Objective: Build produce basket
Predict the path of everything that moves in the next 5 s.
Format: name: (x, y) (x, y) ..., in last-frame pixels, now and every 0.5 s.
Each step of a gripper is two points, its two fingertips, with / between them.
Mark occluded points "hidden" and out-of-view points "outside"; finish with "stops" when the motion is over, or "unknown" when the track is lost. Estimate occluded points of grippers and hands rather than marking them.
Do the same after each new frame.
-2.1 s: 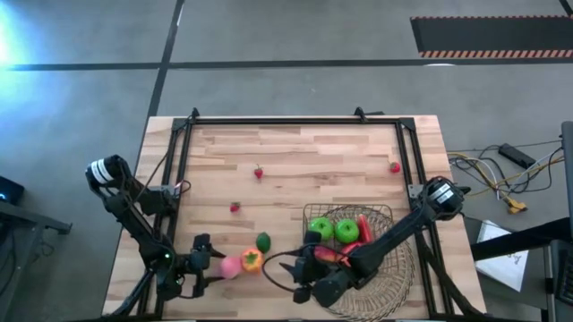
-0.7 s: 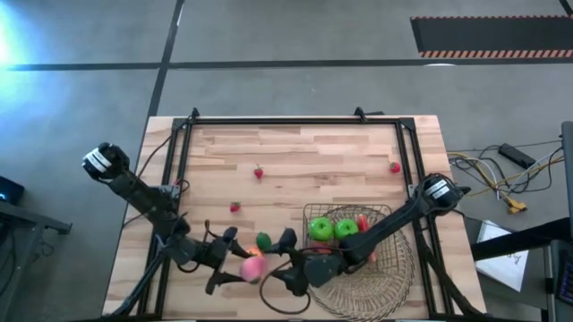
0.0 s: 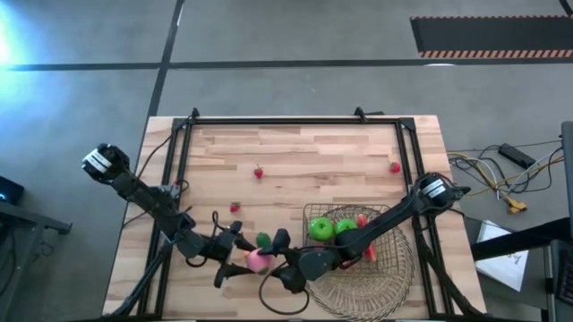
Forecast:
pink peach: (261, 261) (261, 262) (261, 259) (273, 258) (322, 251) (353, 245) (342, 240) stops
robot's left gripper: (261, 252)/(257, 269) (261, 252)/(257, 270) (260, 252)/(253, 275) (252, 234)/(250, 257) (258, 230)/(258, 253) (264, 234)/(265, 257) stops
robot's right gripper: (266, 270)/(257, 251) (264, 269)/(256, 251) (265, 269)/(258, 250) (275, 273)/(270, 253) (324, 265)/(328, 241) (350, 257)/(362, 239) (336, 247)/(350, 232) (333, 248)/(347, 234) stops

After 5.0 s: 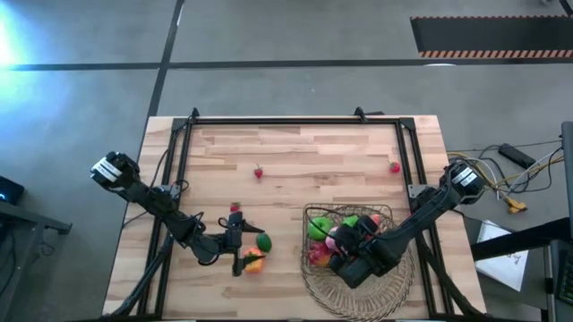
robot's right gripper: (332, 250)/(345, 232) (334, 253)/(345, 234) (335, 255)/(343, 233) (334, 258)/(340, 236) (334, 257)/(338, 234) (327, 254)/(331, 230) (325, 250)/(332, 228) (327, 248)/(335, 226) (328, 255)/(335, 232) (336, 261)/(342, 236) (337, 255)/(339, 240)

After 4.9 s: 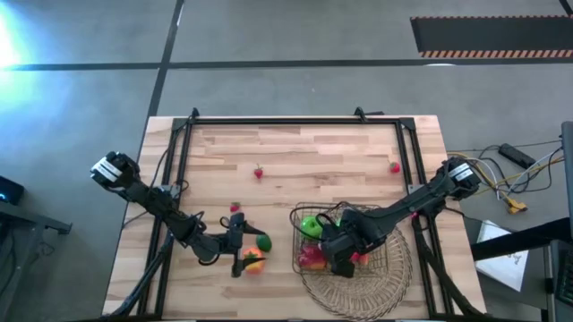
robot's left gripper: (266, 234)/(266, 257) (266, 233)/(267, 256) (266, 233)/(267, 256) (266, 233)/(267, 256) (266, 233)/(267, 256) (254, 222)/(256, 245) (233, 211)/(240, 230) (235, 224)/(239, 245) (242, 259)/(242, 283) (247, 252)/(250, 275) (251, 251)/(255, 273)
robot's right gripper: (337, 257)/(340, 239) (334, 243)/(334, 243) (332, 241)/(332, 241) (331, 239)/(331, 239) (326, 233)/(326, 233) (324, 235)/(324, 235) (324, 236)/(324, 236) (308, 250)/(309, 248) (293, 294)/(293, 279) (296, 305)/(297, 289) (296, 307)/(296, 290)

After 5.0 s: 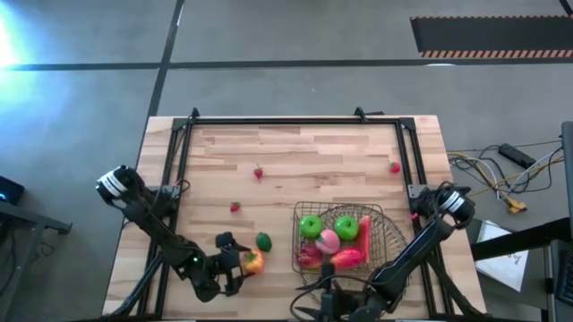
orange persimmon: (253, 261) (258, 264) (259, 267) (256, 267) (273, 269) (304, 262) (329, 225) stops
robot's left gripper: (251, 251)/(255, 273) (255, 253)/(260, 274) (257, 256)/(259, 279) (256, 258)/(256, 281) (262, 261)/(261, 285) (310, 250)/(306, 277) (329, 209)/(331, 233) (329, 208)/(331, 230) (328, 208)/(330, 230) (326, 207)/(327, 232) (319, 202)/(320, 229)
robot's right gripper: (296, 307)/(296, 290) (295, 307)/(296, 291) (295, 307)/(296, 291) (295, 307)/(296, 291) (308, 313)/(309, 296) (346, 317)/(350, 300) stops

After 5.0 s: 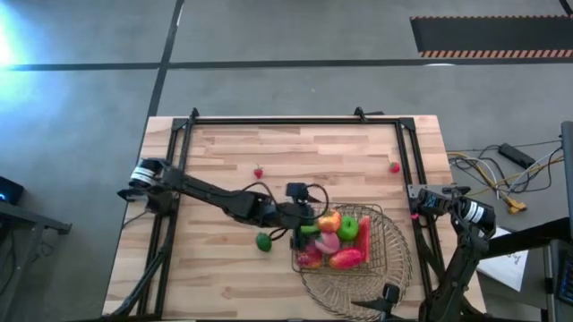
dark green lime: (263, 242) (263, 242) (263, 242) (263, 245) (258, 255) (260, 256) (268, 267) (272, 274) hidden hidden hidden
robot's left gripper: (319, 202)/(320, 229) (259, 217)/(264, 243) (256, 235)/(256, 262) (265, 236)/(261, 261) (268, 243)/(264, 264) (261, 245)/(258, 258) (283, 265)/(278, 280) (285, 269)/(279, 286) (286, 265)/(281, 282) stops
robot's right gripper: (346, 320)/(351, 304) outside/(349, 306) (341, 320)/(345, 303) (334, 313)/(340, 297) (334, 313)/(339, 297) (333, 312)/(339, 296) (307, 311)/(308, 295) (294, 298)/(291, 287) (287, 286)/(281, 274) (279, 274)/(272, 265) (274, 269)/(271, 264)

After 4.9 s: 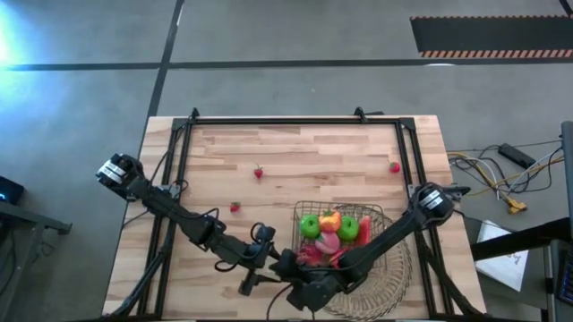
dark green lime: hidden hidden hidden hidden hidden hidden hidden (258, 211) (279, 258) (285, 275) (287, 277)
robot's left gripper: (287, 264)/(281, 281) (242, 231)/(242, 248) (197, 198)/(207, 208) (194, 187)/(202, 198) (192, 185)/(202, 194) (195, 186)/(207, 195) (202, 187)/(210, 194) (259, 207)/(261, 217) (288, 261)/(283, 274) (291, 272)/(286, 285) (292, 273)/(288, 286)
robot's right gripper: (275, 271)/(270, 266) (279, 269)/(277, 262) (288, 280)/(288, 274) (293, 287)/(293, 281) (299, 286)/(299, 281) (311, 305)/(311, 301) (319, 314)/(319, 310) (325, 311)/(325, 307) (309, 299)/(310, 289) (298, 293)/(291, 272) (297, 288)/(284, 270)

